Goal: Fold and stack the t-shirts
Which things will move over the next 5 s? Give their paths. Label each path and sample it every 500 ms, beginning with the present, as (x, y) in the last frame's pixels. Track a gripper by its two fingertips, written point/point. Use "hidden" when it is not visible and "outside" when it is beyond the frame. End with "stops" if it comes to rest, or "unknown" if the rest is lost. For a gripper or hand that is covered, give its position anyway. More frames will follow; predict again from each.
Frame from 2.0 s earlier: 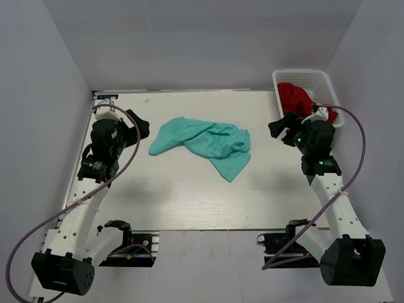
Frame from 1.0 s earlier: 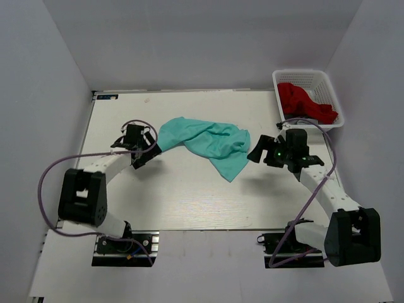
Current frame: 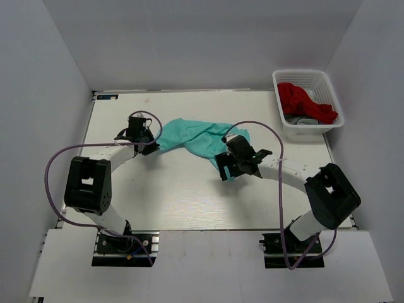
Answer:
teal t-shirt: (206, 142) (206, 141) (198, 137) (190, 133) (193, 138) (193, 158) (193, 158) (193, 158) (193, 157) (193, 155) (194, 152)
robot's left gripper: (158, 148)/(158, 148) (160, 147)/(160, 147) (149, 110)/(149, 110) (97, 92)/(97, 92) (108, 106)/(108, 106) (130, 149)/(146, 140) (164, 159)/(182, 155) (180, 199)/(197, 201) (189, 199)/(189, 199) (194, 185)/(194, 185) (195, 167)/(195, 167)
robot's right gripper: (221, 176)/(238, 169) (235, 171)/(235, 171) (249, 132)/(249, 132) (299, 112)/(299, 112) (272, 125)/(272, 125) (242, 162)/(260, 161) (243, 158)/(262, 161) (244, 162)/(263, 166) (247, 166)/(265, 170) (248, 169)/(263, 173) (254, 167)/(263, 170)

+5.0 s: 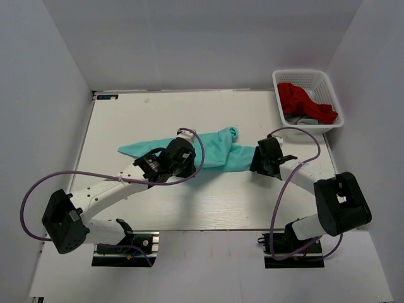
teal t-shirt: (194, 152) (196, 151) (204, 145) (201, 131) (204, 148) (198, 151) (191, 142) stops
robot's left gripper: (195, 170)/(195, 170) (191, 144)/(191, 144) (162, 105)/(162, 105) (99, 95)/(99, 95) (120, 101)/(120, 101) (149, 110)/(149, 110) (131, 109)/(145, 99) (141, 129)/(156, 119) (164, 165)/(181, 159) (178, 181)/(197, 184) (185, 181)/(185, 182)
robot's right gripper: (253, 168)/(264, 171) (257, 158)/(257, 158) (282, 128)/(282, 128) (328, 118)/(328, 118) (305, 110)/(305, 110) (266, 121)/(266, 121) (251, 101)/(260, 102) (226, 131)/(243, 129) (228, 151)/(247, 152) (242, 139)/(258, 143) (239, 143)/(246, 144)

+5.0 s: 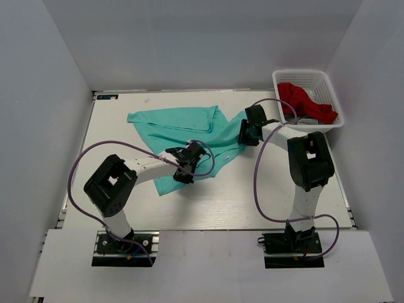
teal t-shirt: (190, 141) (207, 132) (221, 131) (233, 142) (237, 158) (224, 165) (229, 157) (229, 157) (210, 166) (202, 169) (201, 169)
robot's left gripper: (185, 181)/(185, 181) (188, 153)/(188, 153) (180, 106)/(180, 106) (146, 115)/(146, 115) (172, 80)/(172, 80) (158, 112)/(176, 107) (171, 101)/(189, 97) (192, 114)/(207, 113) (153, 168)/(171, 161) (163, 153)/(180, 146) (166, 106)/(184, 101)
robot's right gripper: (239, 143)/(245, 144) (247, 128)/(247, 128) (279, 91)/(279, 91) (335, 89)/(335, 89) (301, 73)/(301, 73) (230, 95)/(243, 97) (231, 104)/(249, 106) (241, 167)/(257, 172) (231, 153)/(247, 157) (223, 137)/(239, 139) (239, 130)/(256, 134)

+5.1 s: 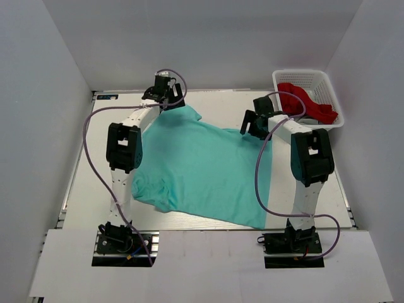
teal t-shirt: (201, 169) (199, 162) (197, 155) (198, 150) (198, 150) (198, 150) (198, 150) (197, 153) stops
robot's left gripper: (166, 108)/(182, 104) (159, 113)/(174, 108) (149, 111)/(163, 104) (144, 108)/(159, 101) (140, 153)/(156, 143) (116, 163)/(129, 146) (113, 163)/(125, 145) (114, 164)/(127, 146) (117, 165)/(130, 148) (141, 160)/(156, 149) (147, 165)/(161, 154)
robot's right gripper: (243, 134)/(260, 138) (246, 125)/(261, 130) (239, 114)/(254, 119) (233, 111)/(249, 112) (173, 170)/(185, 160) (157, 180)/(171, 170) (162, 178)/(162, 178) (150, 204)/(150, 204) (154, 241)/(158, 223) (170, 204)/(180, 189) (209, 168)/(226, 164)

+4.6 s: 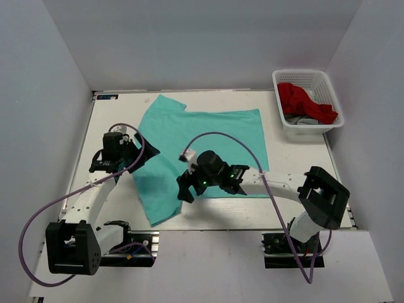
teal t-shirt: (196, 156) (197, 154) (196, 144) (194, 135) (194, 135) (194, 135) (194, 135) (194, 134) (195, 131) (196, 124) (198, 120)
robot's left gripper: (144, 162)/(158, 151) (148, 164)/(162, 153) (149, 151)/(163, 140) (144, 144)/(159, 133) (143, 192)/(159, 180) (153, 196)/(155, 195) (155, 194)/(155, 194) (156, 191)/(156, 191) (159, 154)/(159, 154) (161, 125)/(161, 125) (157, 109)/(157, 109)
robot's right gripper: (177, 197)/(188, 184) (213, 165)/(230, 162) (224, 138)/(240, 139) (224, 131)/(240, 131) (240, 139)/(256, 143) (253, 146)/(269, 154) (257, 159)/(272, 168) (258, 165)/(262, 168) (258, 155)/(258, 155) (255, 130)/(255, 130) (255, 119)/(255, 119)

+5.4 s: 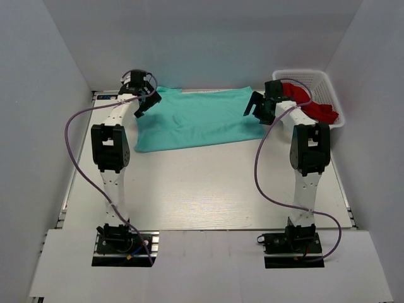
teal t-shirt: (198, 119) (198, 119) (193, 146) (189, 165) (189, 165) (189, 165) (189, 165) (190, 163) (191, 160) (192, 165) (194, 168)
robot's left gripper: (144, 113)/(158, 102) (154, 135)/(168, 125) (145, 164)/(160, 153) (133, 170)/(149, 156) (132, 121)/(147, 112) (131, 129)/(144, 122) (140, 127)/(140, 127) (140, 128)/(140, 128) (140, 117)/(140, 117) (140, 146)/(140, 146) (144, 184)/(153, 176)
robot's right gripper: (245, 115)/(260, 122) (232, 123)/(247, 128) (231, 151)/(247, 155) (231, 163)/(247, 165) (230, 121)/(247, 124) (235, 115)/(252, 118) (236, 119)/(246, 120) (241, 122)/(241, 122) (243, 112)/(243, 112) (250, 123)/(250, 123) (252, 141)/(258, 142)

